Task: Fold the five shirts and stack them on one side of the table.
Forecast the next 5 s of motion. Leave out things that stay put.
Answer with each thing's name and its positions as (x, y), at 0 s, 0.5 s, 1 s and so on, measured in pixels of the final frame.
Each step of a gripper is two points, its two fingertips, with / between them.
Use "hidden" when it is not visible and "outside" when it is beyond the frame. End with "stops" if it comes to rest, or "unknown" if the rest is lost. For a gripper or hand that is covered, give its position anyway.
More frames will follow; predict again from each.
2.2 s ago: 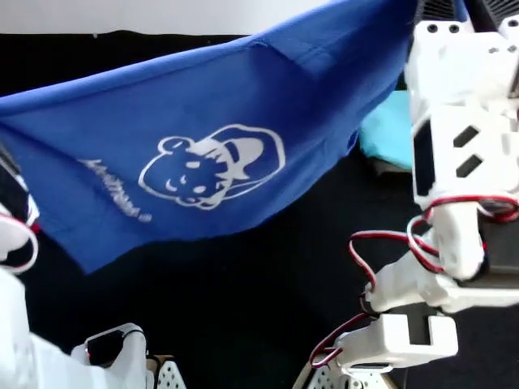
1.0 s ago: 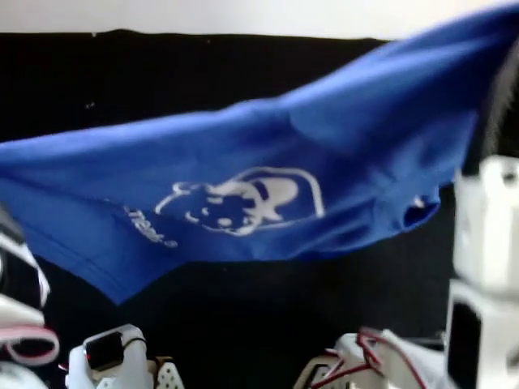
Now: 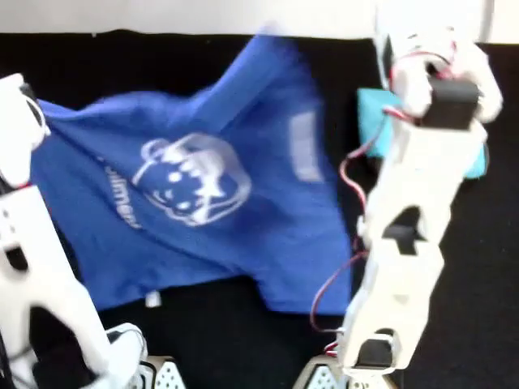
blue T-shirt with white print: (199, 193) (195, 213) (195, 215) (195, 215) (193, 209) (198, 206) (206, 209) (217, 233) (214, 239) stops
left gripper: (34, 105)/(28, 104) (65, 139)/(58, 139) (81, 174)/(75, 176) (82, 179)/(75, 181) (82, 179)/(75, 181) (83, 192)/(76, 193) (88, 203)/(81, 203) (104, 229)/(97, 230) (114, 233)/(106, 234) (123, 218)/(92, 224) (122, 225)/(90, 232)
right gripper: (397, 24)/(422, 23) (319, 77)/(353, 73) (237, 135)/(264, 124) (212, 160)/(221, 156) (221, 131)/(229, 128) (250, 113)/(257, 110) (275, 109)/(282, 107) (305, 155)/(312, 153) (310, 204)/(317, 202) stops

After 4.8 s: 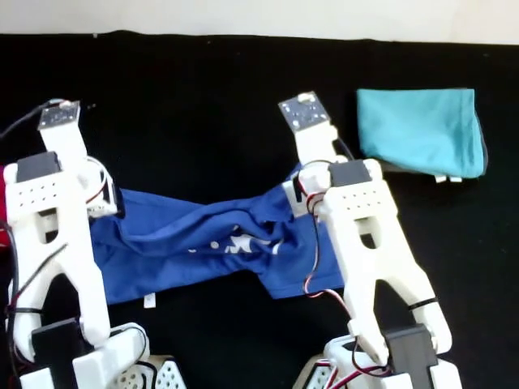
left gripper: (122, 217)/(91, 224) (121, 237)/(90, 244) (96, 247)/(88, 249) (85, 253)/(78, 255) (74, 258)/(67, 262) (62, 263)/(56, 268) (67, 275)/(61, 280) (72, 287)/(65, 292) (70, 288)/(64, 293) (59, 272)/(53, 277) (48, 256)/(42, 261)
right gripper: (310, 206)/(317, 203) (310, 206)/(317, 203) (310, 206)/(317, 203) (299, 206)/(306, 203) (289, 206)/(295, 203) (278, 207)/(285, 203) (278, 207)/(285, 203) (278, 207)/(285, 203) (276, 206)/(288, 199) (272, 204)/(296, 188) (268, 203)/(305, 178)

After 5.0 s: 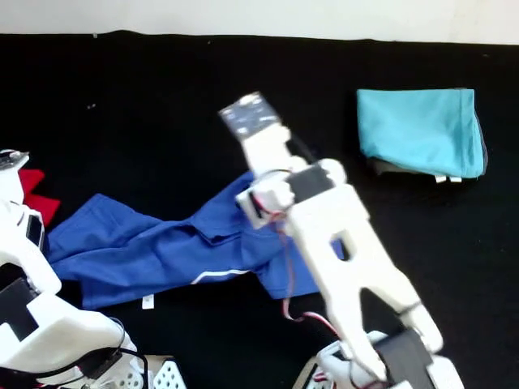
left gripper: (48, 256)/(42, 261) (36, 259)/(30, 263) (29, 259)/(24, 264) (31, 259)/(25, 263) (31, 259)/(25, 263) (31, 259)/(25, 263) (31, 259)/(25, 263) (31, 259)/(25, 263) (31, 259)/(25, 263) (32, 257)/(26, 262) (34, 253)/(28, 258)
right gripper: (268, 203)/(305, 178) (274, 210)/(298, 196) (264, 209)/(285, 199) (242, 207)/(268, 193) (242, 218)/(256, 210) (246, 219)/(254, 215) (252, 214)/(259, 211) (248, 201)/(269, 192) (242, 204)/(263, 195) (239, 209)/(248, 204) (243, 182)/(251, 178)

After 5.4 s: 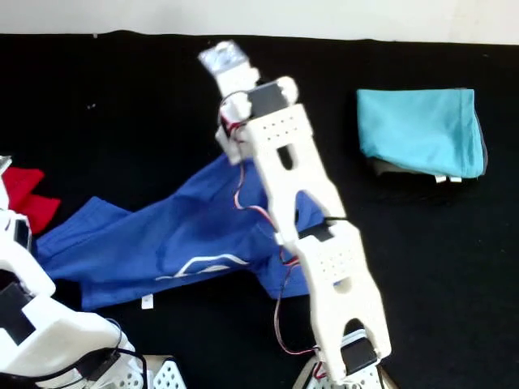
blue T-shirt with white print: (200, 229) (216, 227) (232, 225) (247, 223) (207, 182) (203, 174) (204, 180) (210, 200) (211, 207) stops
left gripper: (36, 250)/(30, 255) (29, 232)/(22, 236) (22, 213)/(14, 216) (15, 194)/(6, 197) (24, 141)/(19, 144) (40, 134)/(34, 138) (58, 148)/(52, 153) (76, 198)/(71, 203) (82, 231)/(77, 236) (86, 245)/(78, 251) (84, 233)/(67, 242)
right gripper: (246, 160)/(253, 157) (316, 160)/(332, 157) (386, 160)/(411, 157) (457, 160)/(490, 157) (369, 39)/(381, 36) (344, 65)/(353, 63) (322, 111)/(330, 109) (315, 167)/(322, 165) (325, 205)/(333, 203) (332, 230)/(340, 228) (333, 229)/(354, 225)

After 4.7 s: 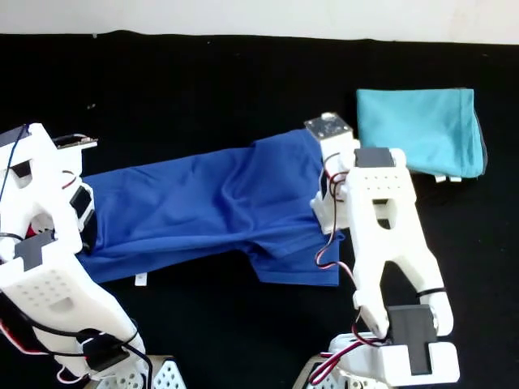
blue T-shirt with white print: (211, 208) (211, 208) (211, 208) (206, 206) (200, 201) stops
left gripper: (89, 250)/(79, 256) (80, 222)/(59, 233) (99, 205)/(74, 214) (96, 194)/(89, 197) (78, 180)/(70, 184) (67, 190)/(48, 199) (77, 247)/(55, 255) (79, 258)/(58, 266) stops
right gripper: (332, 235)/(341, 233) (334, 224)/(362, 220) (312, 181)/(341, 176) (302, 158)/(312, 155) (321, 145)/(333, 144) (320, 135)/(347, 133) (297, 175)/(326, 167) (269, 256)/(294, 242) (263, 275)/(285, 259) (263, 276)/(283, 260) (262, 280)/(282, 264)

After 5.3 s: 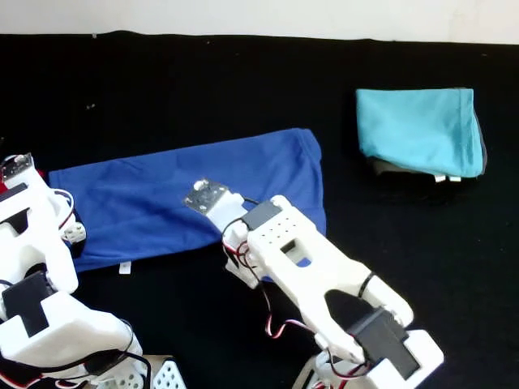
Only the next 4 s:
blue T-shirt with white print: (200, 201) (200, 201) (200, 201) (198, 200) (187, 190) stops
left gripper: (79, 256)/(60, 266) (79, 256)/(60, 266) (79, 256)/(60, 266) (79, 256)/(60, 266) (79, 254)/(60, 264) (79, 254)/(60, 264) (79, 254)/(60, 264) (79, 254)/(60, 264) (59, 228)/(40, 238)
right gripper: (261, 283)/(281, 266) (270, 282)/(278, 271) (281, 278)/(286, 272) (287, 254)/(293, 249) (281, 186)/(288, 182) (285, 164)/(292, 161) (260, 173)/(268, 169) (251, 177)/(266, 168) (249, 161)/(272, 149)

